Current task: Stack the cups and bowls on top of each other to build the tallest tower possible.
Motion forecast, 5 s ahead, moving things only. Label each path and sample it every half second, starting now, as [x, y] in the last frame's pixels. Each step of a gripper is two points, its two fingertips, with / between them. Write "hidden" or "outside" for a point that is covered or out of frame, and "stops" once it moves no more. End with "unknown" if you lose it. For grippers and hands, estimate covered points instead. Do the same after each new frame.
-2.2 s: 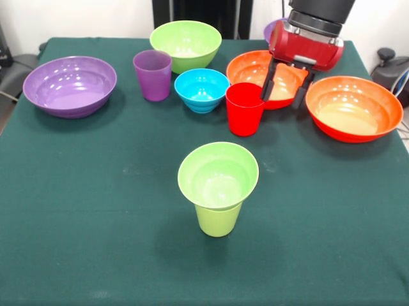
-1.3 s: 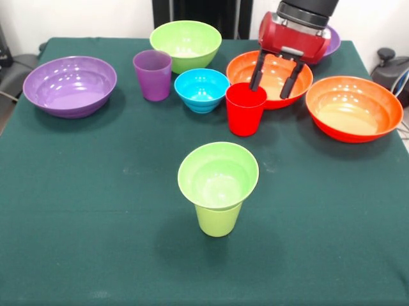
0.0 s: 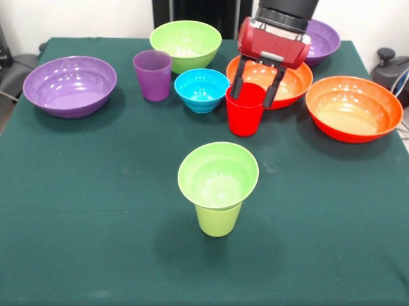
gripper: [266, 106]/[242, 99] [267, 104]/[243, 97] [270, 106]/[247, 100] [283, 113]/[261, 108] [285, 117]/[263, 112] [276, 116]/[254, 110] [276, 115]/[254, 109] [280, 107]/[258, 102] [286, 101]/[264, 96] [280, 98]/[259, 92] [267, 95]/[246, 89]

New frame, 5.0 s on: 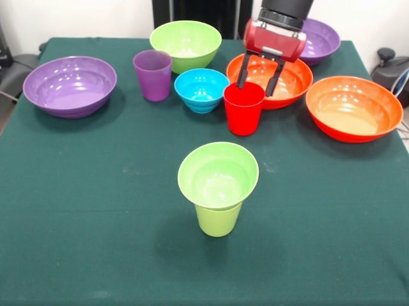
red cup: [244, 108] [243, 108] [241, 107] [235, 99] [240, 98] [252, 95] [274, 99] [285, 116] [279, 120] [294, 104] [315, 97]
gripper: [267, 95]/[246, 89] [266, 96]/[245, 90] [264, 102]/[244, 96] [254, 100]/[254, 100] [256, 100]/[256, 100] [269, 95]/[269, 95] [297, 98]/[297, 98] [312, 119]/[312, 119] [311, 127]/[311, 127] [323, 106]/[323, 106] [364, 96]/[364, 96]

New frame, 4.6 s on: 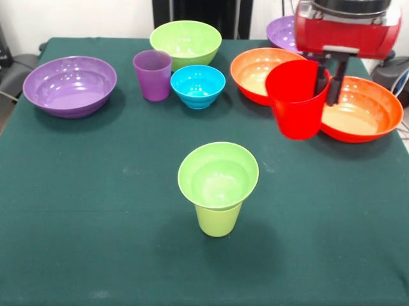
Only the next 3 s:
red cup: [298, 99] [320, 97] [332, 97] [296, 111] [231, 133] [215, 152] [220, 155]
gripper: [331, 103]/[331, 103] [373, 95]/[373, 95] [376, 99]/[376, 99] [333, 119]/[333, 119] [269, 141]/[269, 141] [256, 164]/[256, 164] [263, 166]/[263, 166]

